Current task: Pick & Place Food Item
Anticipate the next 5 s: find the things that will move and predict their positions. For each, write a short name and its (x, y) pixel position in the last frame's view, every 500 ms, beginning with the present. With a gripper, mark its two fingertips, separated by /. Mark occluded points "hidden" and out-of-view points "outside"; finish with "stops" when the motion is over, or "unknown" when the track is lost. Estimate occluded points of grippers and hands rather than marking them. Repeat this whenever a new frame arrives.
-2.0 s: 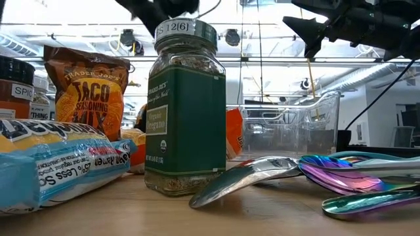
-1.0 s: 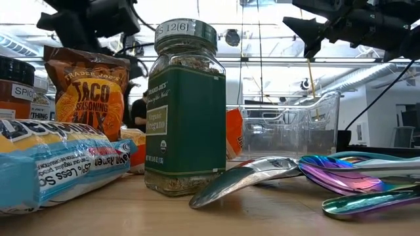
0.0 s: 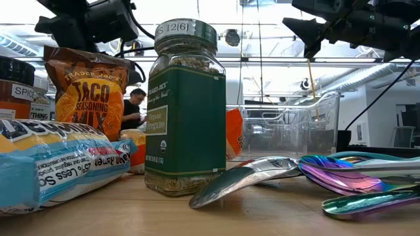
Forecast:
yellow food packet: (131, 142) (130, 142) (129, 143) (130, 135) (132, 124) hidden hidden hidden hidden hidden hidden
robot's left gripper: (121, 131)/(122, 130) (124, 130)/(135, 128) (120, 139)/(133, 137) (127, 137)/(127, 137) (154, 94)/(154, 94) (190, 50)/(191, 50) (204, 84)/(204, 83) (202, 109)/(204, 108) (205, 110)/(207, 109) (203, 110)/(214, 105) (198, 110)/(210, 106)

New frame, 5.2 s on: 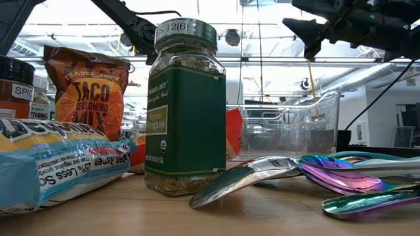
orange ramen packet: (186, 144) (186, 144) (186, 144) (186, 144) (186, 144) (186, 144) (187, 144) (190, 143) (193, 142) (197, 133) (206, 94)
taco seasoning pouch: (87, 109) (87, 109) (87, 109) (87, 109) (87, 109) (87, 109) (85, 112) (82, 110) (79, 108) (77, 107) (74, 108)
robot's left gripper: (193, 115)/(202, 113) (193, 119)/(198, 118) (201, 63)/(205, 60) (211, 6)/outside (185, 5)/outside (190, 51)/(188, 41) (191, 119)/(182, 120) (193, 129)/(184, 128) (196, 124)/(192, 124) (207, 106)/(207, 106) (222, 85)/(222, 85)
robot's right gripper: (289, 4)/(282, 21) (289, 4)/(282, 21) (289, 8)/(281, 25) (289, 9)/(281, 25) (288, 9)/(281, 26) (288, 10)/(281, 26) (283, 18)/(279, 34) stops

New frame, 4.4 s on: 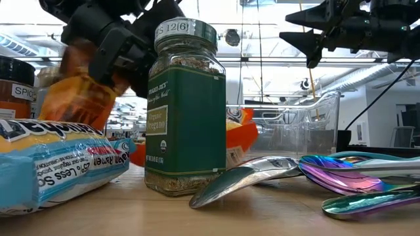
orange ramen packet: (196, 141) (205, 102) (213, 63) (210, 76) (203, 102) (196, 128) (196, 131) stops
robot's left gripper: (204, 110)/(204, 110) (218, 91)/(218, 91) (223, 55)/(223, 55) (210, 8)/(210, 8) (201, 35)/(201, 35) (194, 56)/(194, 56) (198, 86)/(198, 86) (199, 110)/(199, 110) (198, 103)/(198, 103) (201, 82)/(204, 83) (199, 42)/(198, 35)

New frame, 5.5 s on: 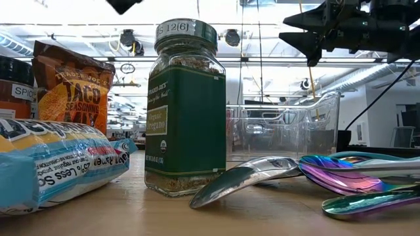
blue and yellow ramen packet: (58, 165) (58, 165) (58, 166) (60, 165) (62, 127) (91, 42) (138, 0) hidden hidden hidden hidden
taco seasoning pouch: (72, 109) (72, 110) (73, 110) (75, 111) (82, 113) (86, 115) stops
robot's left gripper: (144, 0)/outside (91, 66)/(47, 41) (75, 116)/(29, 101) (80, 140)/(36, 135) (58, 133)/(54, 133) outside outside (191, 33)/(191, 33) (200, 75)/(200, 75) (205, 107)/(205, 107) (203, 119)/(203, 119)
robot's right gripper: (282, 23)/(279, 37) (282, 22)/(279, 36) (282, 22)/(279, 36) (282, 23)/(278, 37) (282, 24)/(278, 38) (282, 24)/(278, 38) (282, 24)/(278, 38) (281, 27)/(278, 40) (280, 30)/(278, 43) stops

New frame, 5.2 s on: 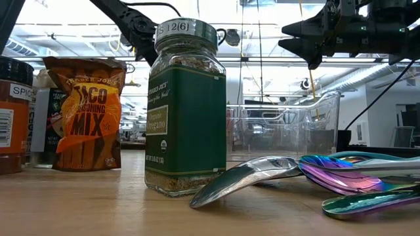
spice jar with black label: (52, 118) (52, 118) (52, 118) (52, 118) (52, 118) (52, 118) (53, 118) (58, 118) (66, 119) (65, 119) (63, 119)
robot's left gripper: (201, 120)/(201, 120) (204, 118)/(204, 118) (205, 84)/(207, 87) (176, 4)/outside (154, 14)/outside (103, 54)/(101, 39) (77, 80)/(81, 60) (82, 84)/(83, 63) (85, 84)/(89, 67) (83, 84)/(87, 67) (83, 86)/(87, 72)

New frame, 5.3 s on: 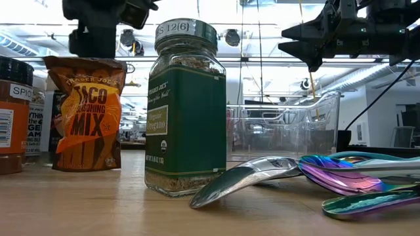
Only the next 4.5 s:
spice jar with black label: (62, 119) (62, 119) (62, 119) (62, 119) (63, 119) (66, 115) (65, 104) hidden hidden hidden
robot's left gripper: (105, 81)/(111, 61) (109, 86)/(115, 69) (92, 88)/(87, 74) (85, 89)/(77, 75) (75, 117)/(57, 113) (84, 117)/(70, 116) (96, 92)/(86, 86) (172, 37)/(174, 29) (206, 52)/(209, 47) (218, 46)/(221, 38)
robot's right gripper: (280, 34)/(278, 47) (280, 34)/(278, 47) (280, 34)/(278, 47) (280, 34)/(278, 47) (280, 34)/(278, 47) (280, 34)/(278, 47) (280, 33)/(278, 46) (278, 30)/(276, 42) (240, 36)/(237, 53) (219, 55)/(217, 67)

